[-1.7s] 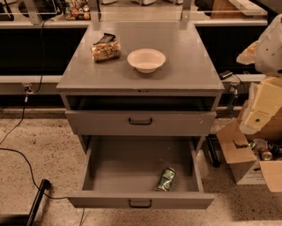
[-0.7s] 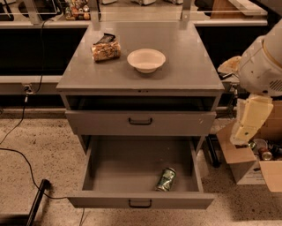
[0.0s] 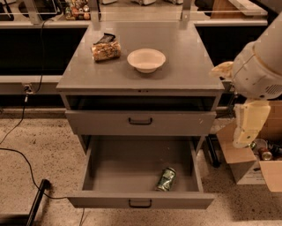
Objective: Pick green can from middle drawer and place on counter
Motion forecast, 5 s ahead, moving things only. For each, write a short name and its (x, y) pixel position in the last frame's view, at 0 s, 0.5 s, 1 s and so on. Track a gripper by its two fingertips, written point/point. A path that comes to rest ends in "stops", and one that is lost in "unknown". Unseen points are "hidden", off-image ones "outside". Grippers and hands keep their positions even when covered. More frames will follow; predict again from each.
robot gripper: (209, 74)/(238, 147) (194, 90)/(241, 153) (184, 98)/(236, 154) (180, 98)/(228, 150) (177, 104)/(226, 152) (176, 109)/(226, 154) (175, 113)/(222, 157) (170, 123)/(211, 166) (166, 129)/(203, 172) (162, 129)/(198, 171) (157, 138)/(189, 178)

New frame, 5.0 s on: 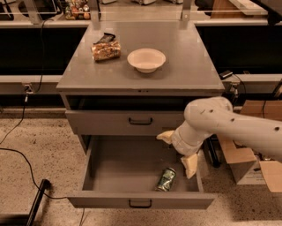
green can: (166, 180) (166, 180) (166, 180) (166, 180) (166, 180) (166, 180) (166, 180) (166, 180) (166, 180) (164, 179) (164, 174)
robot gripper: (157, 138)/(189, 178) (154, 141)/(184, 181) (154, 144)/(185, 181) (156, 148)/(189, 179) (158, 152)/(193, 178) (155, 157)/(190, 180) (153, 161)/(188, 183) (153, 166)/(184, 184) (156, 170)/(179, 182) (158, 170)/(175, 180) (159, 163)/(177, 175)

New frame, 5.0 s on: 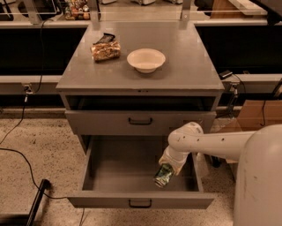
green can: (164, 174) (168, 163) (171, 146) (175, 122) (179, 93) (176, 75) (178, 68) (179, 65) (178, 67) (178, 69) (182, 72)
robot gripper: (159, 163)/(177, 175) (163, 151)/(181, 165) (166, 133)/(185, 147) (169, 108)/(189, 124) (172, 78)/(196, 96) (172, 61)/(192, 80) (176, 55)/(193, 74) (178, 52)/(194, 71) (177, 54)/(192, 73) (174, 52)/(194, 75) (168, 43)/(204, 81)

